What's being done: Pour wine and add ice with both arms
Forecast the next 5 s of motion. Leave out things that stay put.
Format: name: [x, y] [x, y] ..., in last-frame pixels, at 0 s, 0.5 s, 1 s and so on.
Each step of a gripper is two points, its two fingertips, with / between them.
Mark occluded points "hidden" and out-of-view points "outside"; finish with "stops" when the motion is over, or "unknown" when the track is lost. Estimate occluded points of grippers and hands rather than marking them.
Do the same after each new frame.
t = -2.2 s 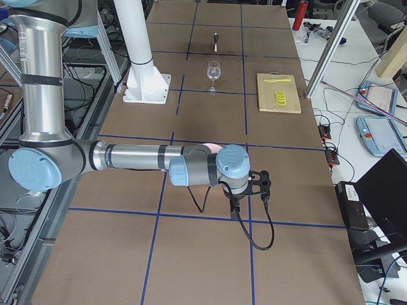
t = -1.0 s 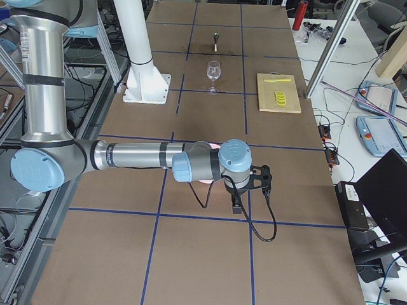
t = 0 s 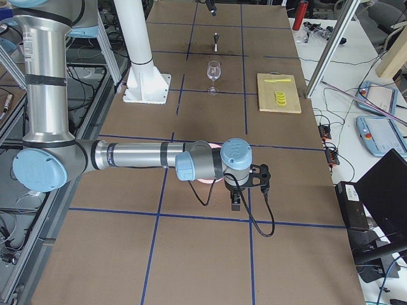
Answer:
steel jigger: [216, 42] [216, 42] [216, 42] [216, 42] [216, 42] [216, 42] [216, 42] [216, 40] [217, 38] [219, 35] [222, 30]
robot's left gripper: [216, 12]/[215, 17] [205, 22]/[206, 27] [205, 29]/[206, 35] [209, 36]/[210, 43] [212, 40]/[213, 47] [214, 40]/[216, 47] [215, 41]/[216, 46] [216, 43]/[217, 46] [217, 42]/[218, 43] [220, 37]/[220, 38] [225, 29]/[225, 31]
robot's right gripper: [235, 183]/[235, 205] [236, 181]/[236, 203] [237, 179]/[237, 201] [239, 176]/[239, 198] [239, 175]/[239, 197] [239, 175]/[239, 197] [239, 175]/[239, 197] [239, 175]/[239, 197] [239, 175]/[239, 196] [240, 163]/[238, 184] [236, 144]/[234, 163]

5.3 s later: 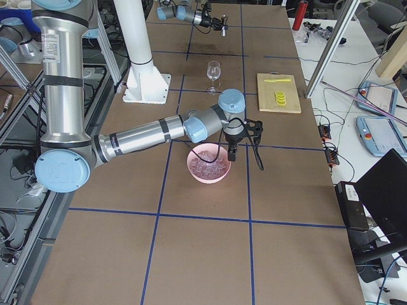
steel jigger: [224, 26] [228, 22] [226, 28] [222, 35] [219, 40] [218, 43] [217, 46] [218, 46] [219, 46] stops
robot's left gripper: [228, 25]/[228, 27] [232, 23]/[232, 25] [231, 24]/[231, 26] [226, 37]/[225, 39] [221, 46]/[220, 48] [222, 48]/[221, 51] [223, 49]/[221, 52] [223, 49]/[222, 52] [224, 48]/[222, 51] [225, 45]/[223, 48] [225, 43]/[224, 46]
robot's right gripper: [234, 137]/[231, 154] [228, 136]/[224, 152] [221, 133]/[217, 149] stops

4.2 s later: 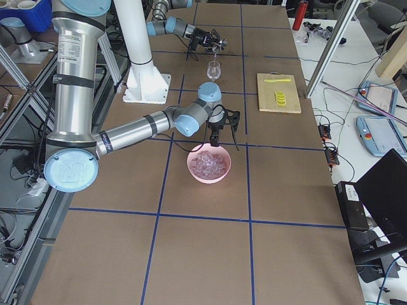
steel jigger: [219, 46] [220, 44] [220, 42] [219, 43] [217, 43] [217, 39] [217, 37] [217, 35] [217, 33] [216, 29] [216, 25]
robot's left gripper: [224, 47]/[223, 50] [225, 44]/[224, 47] [225, 43]/[224, 46] [224, 45]/[222, 49] [221, 45]/[220, 48] [221, 41]/[220, 44] [222, 39]/[221, 42] [222, 38]/[221, 41] [220, 36]/[219, 38] [218, 31]/[217, 33] [218, 28]/[217, 30]
robot's right gripper: [220, 130]/[216, 145] [220, 129]/[216, 145] [220, 130]/[216, 146] [220, 130]/[217, 146] [221, 130]/[217, 146] [221, 130]/[217, 146] [221, 130]/[217, 146] [220, 131]/[216, 147] [221, 134]/[217, 150] [216, 148]/[212, 164] [208, 155]/[205, 170]

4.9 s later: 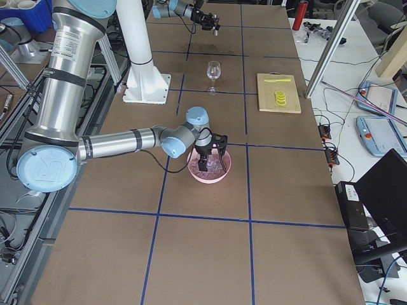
steel jigger: [216, 25] [217, 25] [217, 26] [217, 26] [217, 26] [217, 27] [217, 29] [216, 32] [216, 35] [217, 39] [217, 42]
clear ice cube: [206, 166] [206, 166] [206, 166] [206, 166] [206, 165] [209, 162] [212, 151] [215, 138] [218, 128] [221, 119] [223, 112]
robot's left gripper: [218, 28]/[217, 30] [219, 28]/[218, 30] [219, 28]/[218, 30] [219, 28]/[218, 30] [219, 29]/[218, 31] [219, 29]/[218, 31] [218, 31]/[218, 33] [218, 35]/[217, 37] [218, 35]/[218, 37] [218, 40]/[218, 42] [218, 45]/[218, 47]
robot's right gripper: [209, 155]/[205, 170] [208, 155]/[205, 169] [209, 157]/[207, 166] [209, 157]/[208, 166] [210, 158]/[208, 166] [212, 159]/[211, 163] [217, 148]/[216, 153] [220, 132]/[219, 137] [225, 114]/[224, 119] [228, 105]/[228, 110] [229, 104]/[228, 109]

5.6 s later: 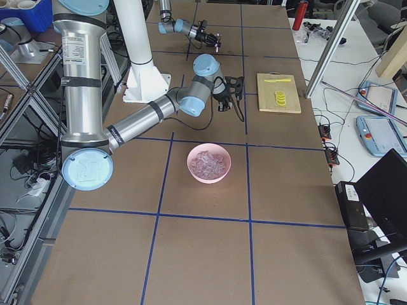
clear ice cube: [224, 111] [224, 111] [224, 111] [224, 111] [224, 111] [224, 111] [224, 111] [224, 111] [223, 111] [225, 97] [223, 85]
robot's left gripper: [219, 46]/[218, 47] [219, 46]/[219, 47] [219, 46]/[219, 48] [219, 47]/[219, 48] [219, 46]/[219, 48] [220, 45]/[219, 49] [220, 41]/[218, 48] [218, 42]/[216, 49] [215, 40]/[212, 46] [209, 42]/[205, 47] [209, 32]/[206, 37]
robot's right gripper: [229, 103]/[228, 108] [229, 103]/[228, 108] [229, 103]/[228, 108] [229, 103]/[228, 108] [229, 103]/[228, 108] [229, 103]/[228, 108] [229, 103]/[228, 108] [229, 103]/[228, 108] [228, 103]/[227, 108] [227, 90]/[226, 95] [227, 76]/[226, 81]

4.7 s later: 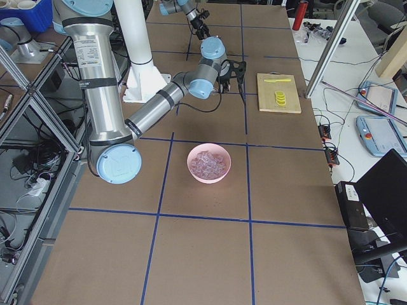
clear ice cube: [225, 91] [222, 82] [219, 72] [216, 67] [214, 66] [211, 65] [211, 66] [212, 67] hidden hidden hidden
robot's left gripper: [208, 40]/[205, 45] [209, 29]/[206, 34] [216, 15]/[212, 21] [221, 8]/[217, 13] [223, 8]/[218, 13] [223, 8]/[219, 13] [223, 8]/[219, 13] [225, 8]/[220, 14] outside/[234, 5] outside outside
robot's right gripper: [228, 85]/[227, 90] [226, 73]/[225, 78] [222, 65]/[221, 69] [219, 61]/[218, 65] [215, 60]/[214, 64] [214, 60]/[213, 64] [215, 53]/[212, 66] [223, 57]/[219, 71] [231, 77]/[230, 88] [239, 99]/[242, 112] [237, 125]/[241, 141]

